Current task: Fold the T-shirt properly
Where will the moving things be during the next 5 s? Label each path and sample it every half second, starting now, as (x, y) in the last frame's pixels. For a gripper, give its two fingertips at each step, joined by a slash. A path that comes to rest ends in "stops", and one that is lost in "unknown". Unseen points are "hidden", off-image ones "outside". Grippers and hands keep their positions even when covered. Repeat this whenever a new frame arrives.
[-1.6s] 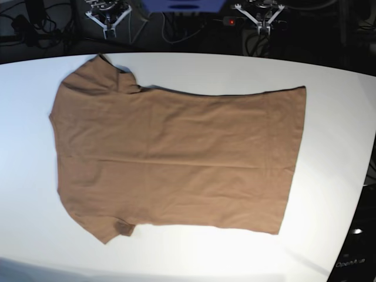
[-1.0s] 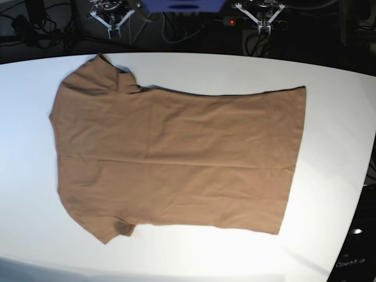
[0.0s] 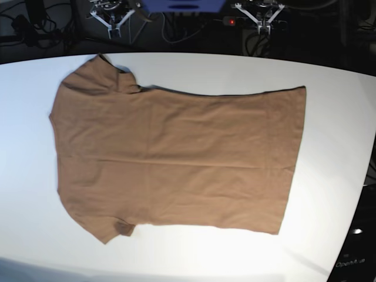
robot's left gripper: (255, 18)/(254, 18) (256, 16)/(256, 16) (262, 0)/(261, 0) outside (284, 9)/(283, 9) (283, 34)/(282, 34) (298, 35)/(297, 35) (299, 35)/(299, 35) (299, 39)/(299, 39) (299, 42)/(299, 42) (300, 42)/(299, 42)
robot's right gripper: (119, 22)/(118, 22) (118, 22)/(117, 22) outside outside (89, 2)/(88, 3) (69, 61)/(68, 61) (73, 83)/(66, 85) (33, 76)/(21, 74) (49, 83)/(36, 82) (59, 95)/(46, 94) (72, 90)/(60, 88)

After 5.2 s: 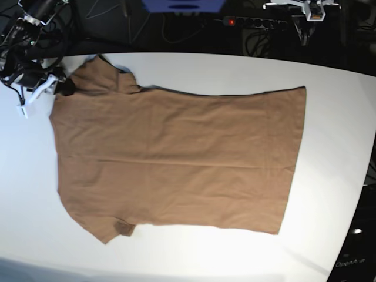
robot's left gripper: (300, 43)/(299, 43) (304, 43)/(303, 43) (307, 56)/(306, 56) (328, 88)/(308, 87) (346, 78)/(329, 78) (346, 86)/(328, 86) (326, 101)/(309, 100) (315, 98)/(298, 98) (313, 102)/(297, 102) (298, 100)/(289, 99) (296, 98)/(295, 98)
robot's right gripper: (73, 91)/(61, 89) (78, 92)/(70, 91) (75, 88)/(74, 88) (75, 89)/(74, 89) (75, 89)/(73, 88) (75, 89)/(73, 89) (76, 89)/(74, 89) (78, 92)/(77, 91) stops

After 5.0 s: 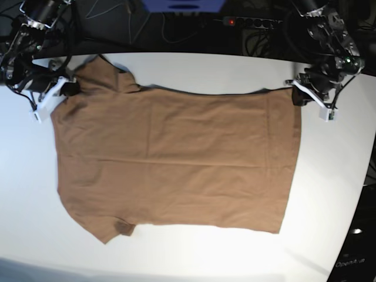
brown T-shirt: (170, 155) (178, 154) (180, 158) (176, 168) (176, 179) (178, 185) stops
robot's left gripper: (296, 98)/(295, 98) (300, 96)/(299, 96) (319, 104)/(318, 104) (323, 135)/(321, 135) (327, 161)/(325, 161) (328, 175)/(326, 175) (320, 186)/(318, 186) (308, 192)/(306, 192) (303, 184)/(301, 184) (316, 178)/(291, 175) (324, 200)/(295, 196)
robot's right gripper: (77, 92)/(76, 92) (66, 110)/(64, 110) (61, 121)/(59, 121) (59, 135)/(57, 135) (66, 162)/(64, 162) (73, 168)/(71, 169) (70, 181)/(68, 181) (84, 190)/(82, 191) (85, 181)/(83, 182) (98, 174)/(68, 186) (83, 205)/(56, 213)

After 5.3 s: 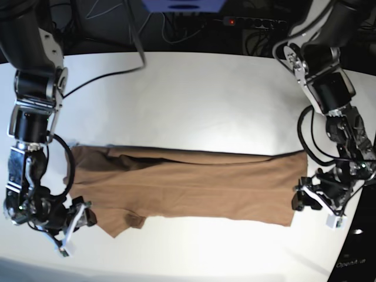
brown T-shirt: (180, 186) (180, 186) (180, 186) (179, 185) (178, 182) (178, 174) (177, 163) (175, 150) (174, 137) (173, 134) (172, 135)
robot's left gripper: (311, 204)/(295, 203) (304, 214)/(280, 211) (288, 196)/(266, 195) (272, 182)/(268, 182) (274, 170)/(270, 171) (276, 160)/(273, 160) (278, 139)/(274, 138) (283, 126)/(279, 126) (287, 103)/(283, 103) (288, 101)/(283, 100) (296, 105)/(291, 104)
robot's right gripper: (95, 220)/(80, 225) (112, 225)/(89, 232) (109, 202)/(86, 206) (102, 187)/(99, 188) (98, 181)/(94, 181) (95, 171)/(92, 171) (86, 150)/(83, 151) (81, 135)/(78, 136) (80, 130)/(77, 131) (80, 126)/(77, 128) (63, 137)/(60, 139)

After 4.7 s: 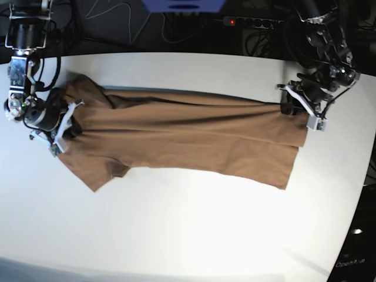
robot's left gripper: (289, 108)/(285, 107) (300, 111)/(295, 110) (325, 130)/(315, 128) (336, 154)/(306, 152) (344, 144)/(313, 140) (345, 145)/(314, 141) (347, 159)/(315, 155) (320, 182)/(295, 183) (294, 186)/(268, 184) (296, 181)/(271, 183) (286, 185)/(261, 187)
robot's right gripper: (77, 132)/(74, 134) (65, 142)/(62, 145) (64, 175)/(42, 188) (84, 175)/(64, 182) (102, 172)/(83, 179) (94, 175)/(93, 175) stops

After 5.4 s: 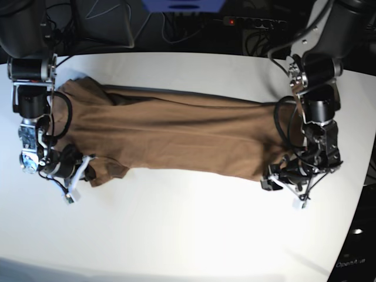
robot's left gripper: (275, 181)/(263, 182) (274, 175)/(272, 175) (278, 182)/(276, 182) (278, 167)/(277, 167) (284, 170)/(282, 170) (300, 175)/(282, 179) (286, 180)/(268, 183) (286, 179)/(268, 182) (280, 178)/(275, 179) (280, 173)/(278, 173) (287, 178)/(285, 177)
robot's right gripper: (93, 175)/(92, 175) (94, 176)/(94, 176) (96, 176)/(95, 176) (96, 170)/(95, 170) (94, 159)/(93, 160) stops

